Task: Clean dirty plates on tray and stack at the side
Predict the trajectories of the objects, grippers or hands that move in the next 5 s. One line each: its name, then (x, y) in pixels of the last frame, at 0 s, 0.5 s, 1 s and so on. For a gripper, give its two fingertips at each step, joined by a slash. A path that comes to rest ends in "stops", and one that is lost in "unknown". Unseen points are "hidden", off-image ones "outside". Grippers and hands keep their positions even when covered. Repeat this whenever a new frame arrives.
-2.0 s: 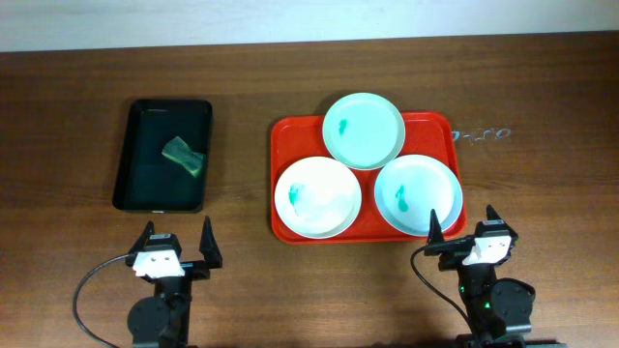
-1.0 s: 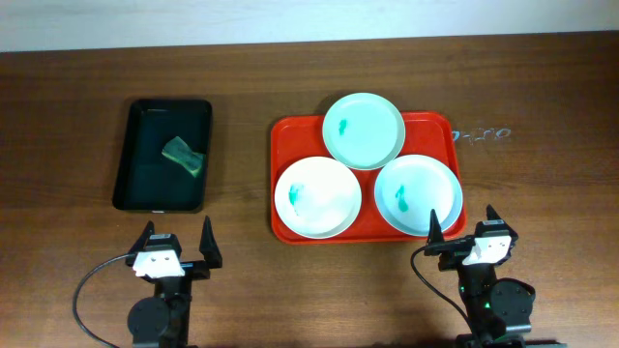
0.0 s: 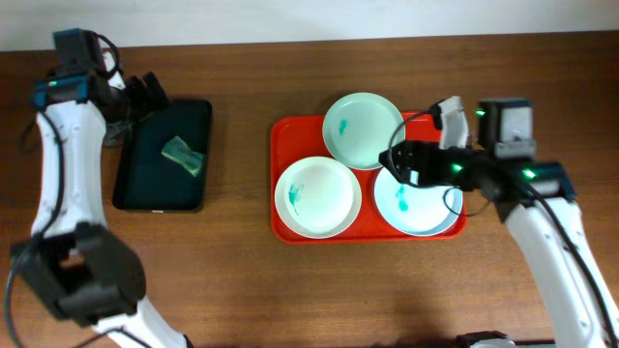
green sponge: (183, 156) (185, 157) (196, 143) (240, 146) (262, 156) (293, 190) (302, 198) (300, 201) (288, 193) (295, 199) (241, 149)
white plate: (317, 197) (317, 197) (317, 197) (317, 197) (317, 197) (317, 197) (316, 197) (315, 196) (314, 193) (315, 193) (327, 182)
robot's left gripper: (127, 123)/(167, 96) (182, 152)/(185, 149) (187, 131)/(187, 131) (248, 137)/(248, 137) (268, 143)/(268, 143) (313, 198)/(313, 198) (287, 181)/(310, 184) (298, 193)/(298, 193) (290, 188)/(290, 188) (301, 194)/(301, 194) (240, 126)/(240, 126)
robot's right gripper: (380, 159)/(413, 161) (371, 169)/(409, 173) (358, 171)/(387, 171) (351, 181)/(378, 178) (343, 190)/(364, 185) (355, 188)/(358, 188) (355, 187)/(356, 187) (355, 188)/(356, 188) (354, 188)/(354, 188) (355, 188)/(355, 188) (359, 167)/(359, 167)

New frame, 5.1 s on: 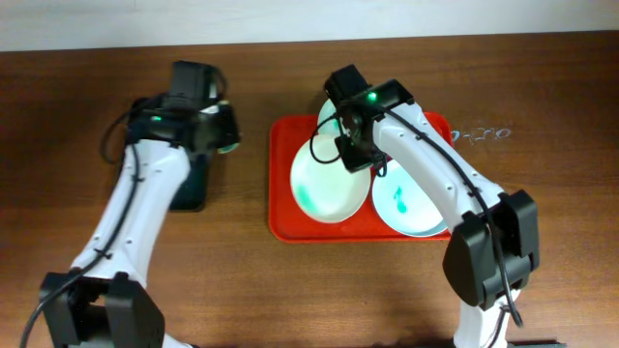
green sponge: (227, 136) (177, 146) (177, 146) (179, 145) (180, 144) (223, 146) (277, 154) (304, 168) (309, 168) (238, 134) (210, 129)
white plate: (330, 179) (372, 129) (484, 110) (509, 133) (504, 139) stops
pale green plate: (358, 126) (358, 126) (358, 126) (358, 126) (358, 126) (345, 142) (328, 160) (315, 166) (314, 167) (347, 133) (418, 120)
robot's left gripper: (215, 126)/(215, 126) (167, 133)/(167, 133) (168, 134)/(168, 134) (168, 133)/(168, 133) (170, 133)/(170, 133) (184, 131)/(184, 131) (296, 154)/(296, 154) (298, 162)/(298, 162) (306, 162)/(306, 162) (232, 114)/(232, 114) (191, 119)/(191, 119)
robot's right gripper: (366, 156)/(366, 156) (353, 114)/(353, 114) (528, 125)/(528, 126) (533, 122)/(550, 133) (376, 126)/(405, 132) (382, 138)/(382, 138) (355, 158)/(355, 158) (352, 164)/(352, 164) (352, 166)/(353, 166) (377, 126)/(377, 126) (381, 66)/(381, 66)

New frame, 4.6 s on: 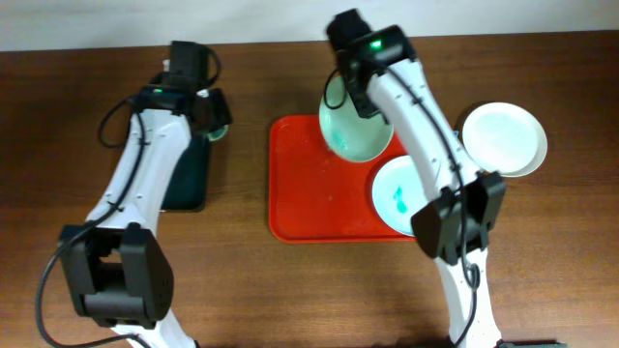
green sponge: (217, 127) (208, 130) (200, 132) (200, 133) (209, 133) (290, 159) (328, 169) (330, 165) (303, 163) (244, 162) (185, 161)
pale green plate: (356, 117) (440, 121) (517, 129) (508, 137) stops
light blue plate: (416, 195) (416, 195) (416, 195) (416, 195) (404, 196) (352, 181) (330, 173) (330, 173) (337, 164) (351, 143) (366, 123)
robot's left gripper: (208, 115)/(208, 115) (191, 119)/(191, 119) (192, 120)/(192, 120) (192, 120)/(192, 120) (193, 121)/(193, 121) (312, 144)/(312, 144) (324, 168)/(324, 168) (325, 150)/(325, 150) (296, 143)/(296, 143) (159, 137)/(159, 137) (128, 145)/(168, 123)
robot's right gripper: (391, 96)/(391, 96) (396, 77)/(396, 77) (554, 144)/(557, 146) (414, 160)/(447, 151) (426, 203)/(447, 198) (391, 177)/(391, 177) (370, 175)/(370, 175) (369, 176)/(369, 176) (366, 178)/(366, 178) (373, 124)/(373, 124) (351, 94)/(351, 94)

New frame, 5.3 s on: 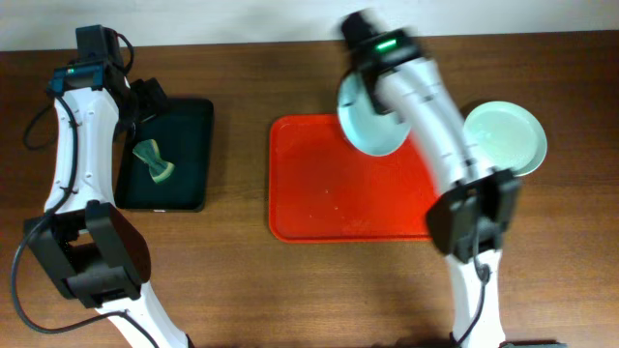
light blue plate: (373, 112) (532, 110) (505, 138) stops
robot's left gripper: (117, 129)/(159, 105) (117, 129)/(159, 105) (117, 129)/(159, 105) (117, 129)/(159, 105) (117, 129)/(160, 105) (117, 129)/(160, 105) (117, 129)/(160, 105) (107, 136)/(155, 117) (121, 213)/(180, 207) (140, 225)/(194, 217) (139, 225)/(193, 217)
robot's right gripper: (406, 95)/(406, 95) (567, 132)/(568, 132) (536, 135)/(572, 163) (462, 181)/(526, 180) (451, 223)/(509, 210) (423, 211)/(472, 201) (424, 214)/(472, 206) stops

